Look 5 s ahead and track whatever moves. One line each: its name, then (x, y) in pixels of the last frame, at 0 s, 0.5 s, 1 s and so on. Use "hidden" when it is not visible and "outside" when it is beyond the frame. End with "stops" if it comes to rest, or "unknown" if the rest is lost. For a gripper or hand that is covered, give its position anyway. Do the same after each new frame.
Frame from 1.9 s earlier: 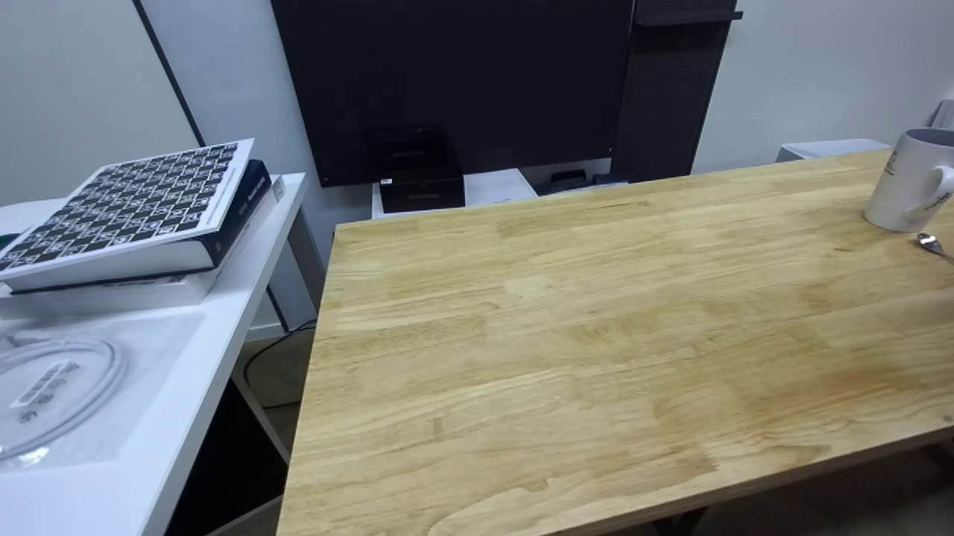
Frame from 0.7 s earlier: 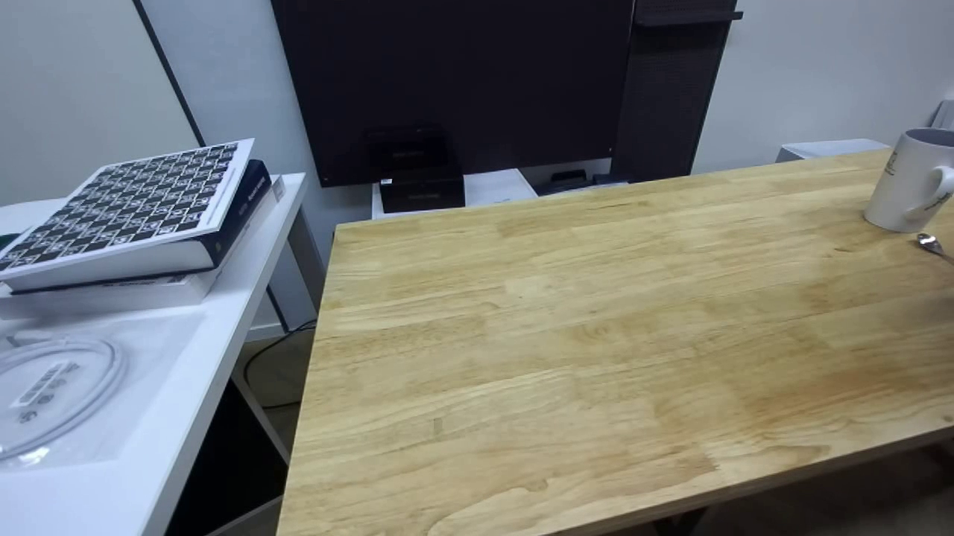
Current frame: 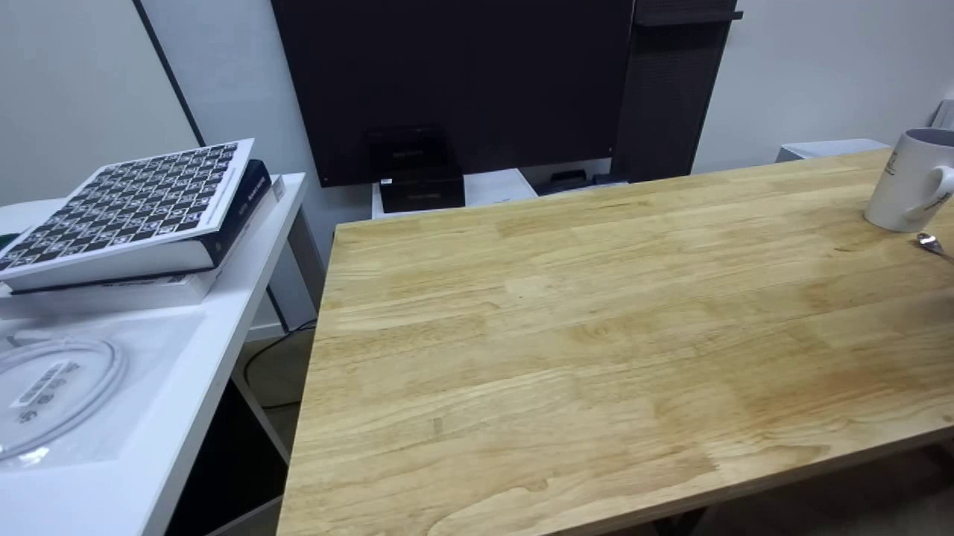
metal spoon: (942, 252) (942, 252) (942, 252) (940, 251) (934, 248) (928, 245) (930, 222) (939, 181) (944, 156) hidden hidden

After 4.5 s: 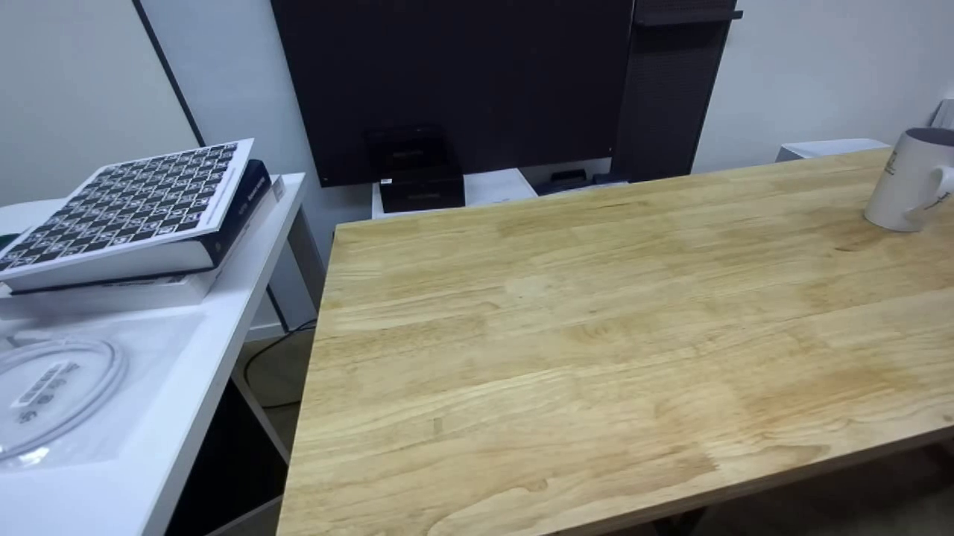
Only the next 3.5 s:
metal spoon: hidden hidden hidden (941, 132) hidden hidden hidden (917, 149)

